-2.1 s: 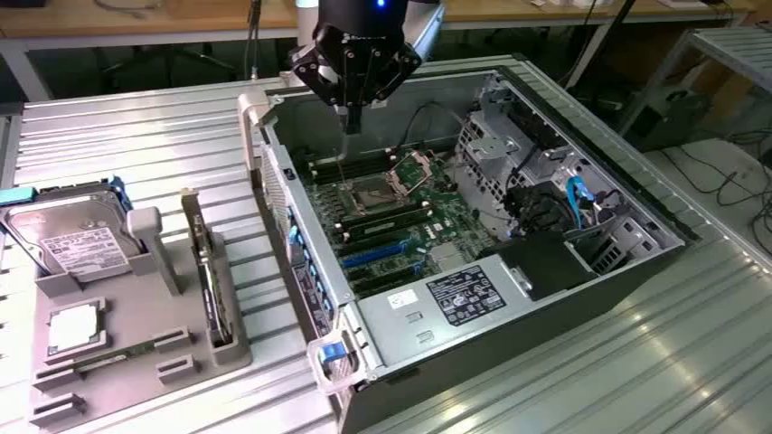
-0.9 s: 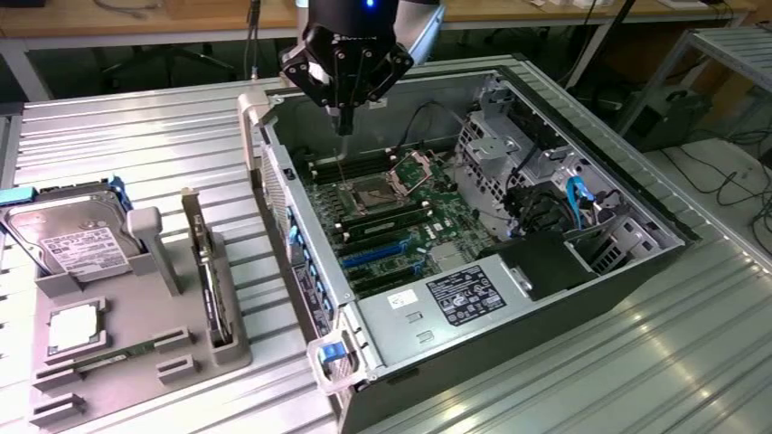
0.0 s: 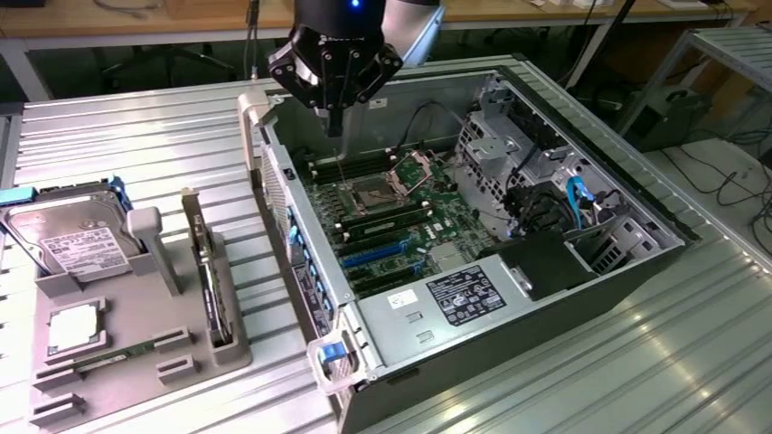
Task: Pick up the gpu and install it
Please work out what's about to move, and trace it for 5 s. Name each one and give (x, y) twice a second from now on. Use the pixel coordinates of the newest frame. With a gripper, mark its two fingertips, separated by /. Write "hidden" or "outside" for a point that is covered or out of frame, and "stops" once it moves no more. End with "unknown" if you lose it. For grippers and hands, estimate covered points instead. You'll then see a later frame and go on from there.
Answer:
gripper: (334, 132)/(333, 132) (330, 133)/(330, 133) (325, 134)/(325, 134) (322, 134)/(321, 134) (319, 135)/(318, 135) (315, 136)/(314, 136) (311, 136)/(310, 136) (308, 137)/(307, 137) (285, 141)/(285, 141) (276, 142)/(276, 142) (274, 143)/(273, 143)

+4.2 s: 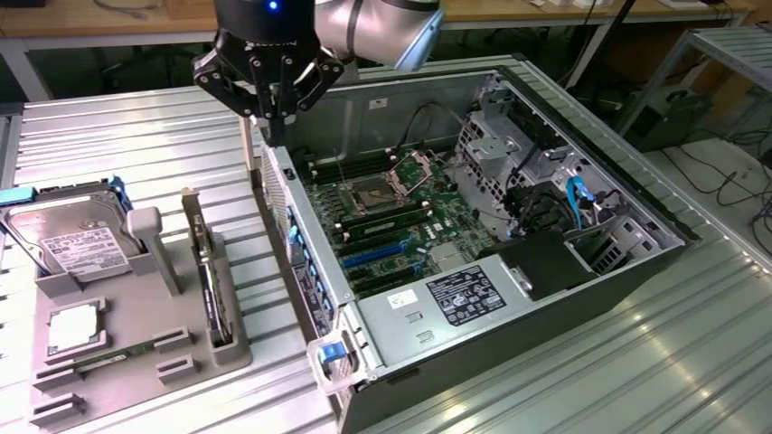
gripper: (278, 142)/(277, 142) (275, 142)/(275, 142) (273, 143)/(273, 143) (271, 143)/(270, 143) (268, 144)/(267, 144) (264, 144)/(263, 144) (259, 145)/(258, 145) (253, 146)/(252, 146) (249, 147)/(248, 147) (245, 147)/(245, 148) (242, 148)/(241, 148)

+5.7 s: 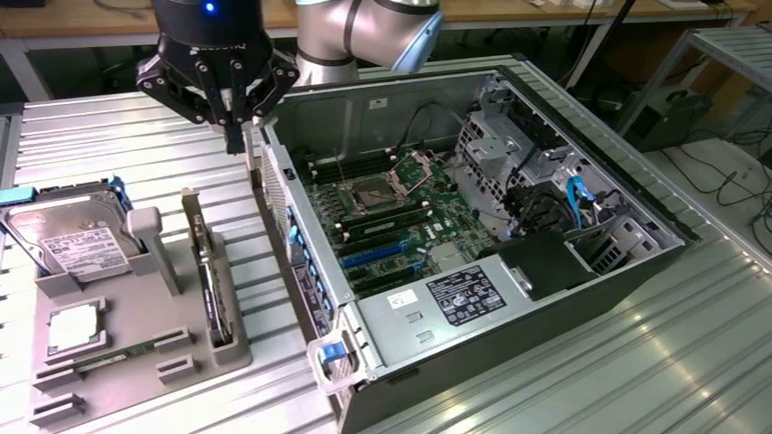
gripper: (237, 149)/(236, 149) (233, 150)/(232, 150) (230, 150)/(229, 150) (228, 151)/(227, 151) (225, 151)/(225, 151) (223, 151)/(223, 151) (221, 152)/(220, 152) (218, 152)/(218, 152) (216, 153)/(215, 153) (212, 153)/(211, 153) (208, 154)/(208, 154)

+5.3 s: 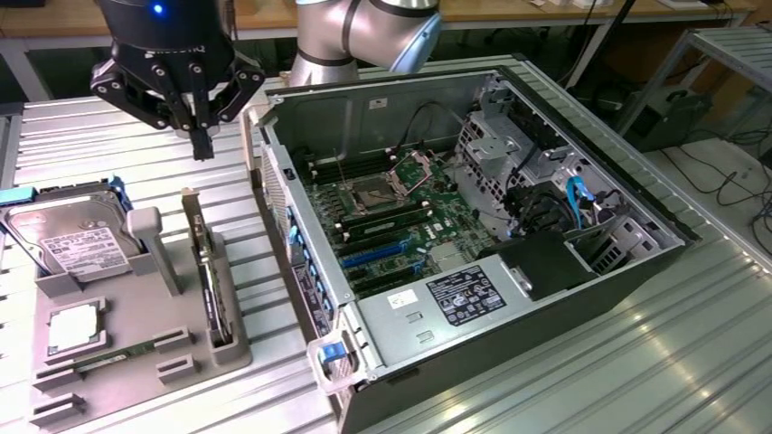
gripper: (206, 154)/(205, 154) (201, 158)/(201, 158) (196, 161)/(196, 162) (191, 164)/(191, 165) (186, 168)/(185, 168) (182, 170)/(181, 170) (179, 172)/(178, 172) (179, 173)/(178, 173) (179, 173)/(178, 173) (179, 173)/(178, 173) (193, 171)/(163, 175)

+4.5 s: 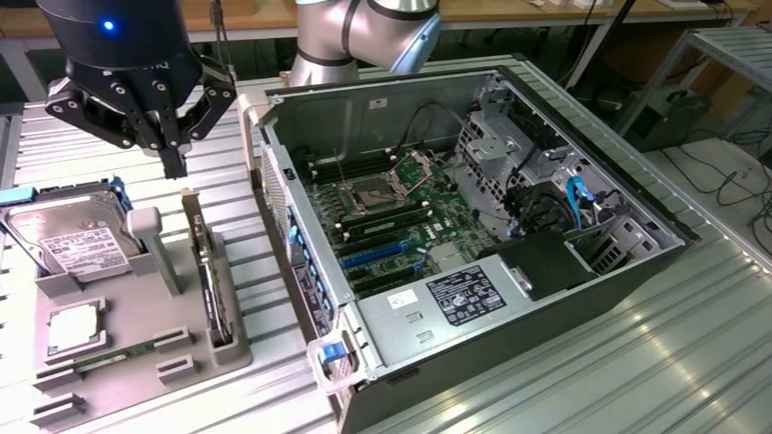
gripper: (179, 173)/(178, 173) (193, 171)/(163, 175) (203, 168)/(152, 176) (208, 173)/(149, 182) (210, 181)/(151, 191) (211, 186)/(153, 196) (212, 191)/(156, 201) (213, 196)/(158, 207) (215, 202)/(160, 212) (216, 206)/(162, 217) (217, 210)/(163, 221)

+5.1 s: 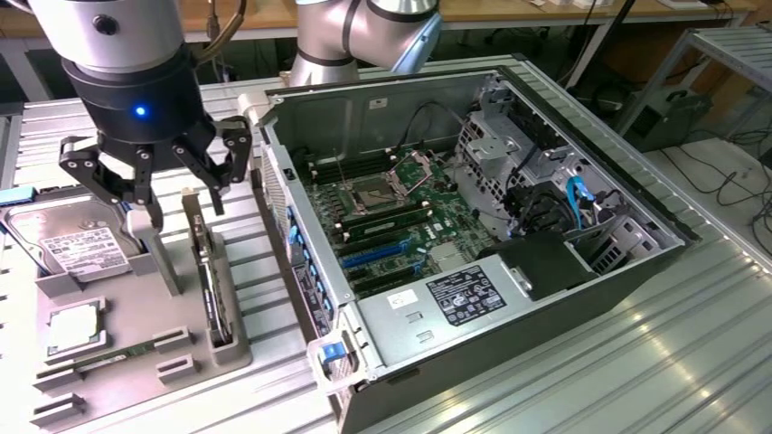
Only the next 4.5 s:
gripper: (217, 211)/(164, 222) (218, 215)/(165, 226) (219, 218)/(167, 230) (220, 222)/(168, 233) (220, 224)/(169, 236) (222, 230)/(172, 242) (223, 234)/(173, 247) (224, 238)/(175, 251) (227, 249)/(178, 262) (227, 253)/(179, 266)

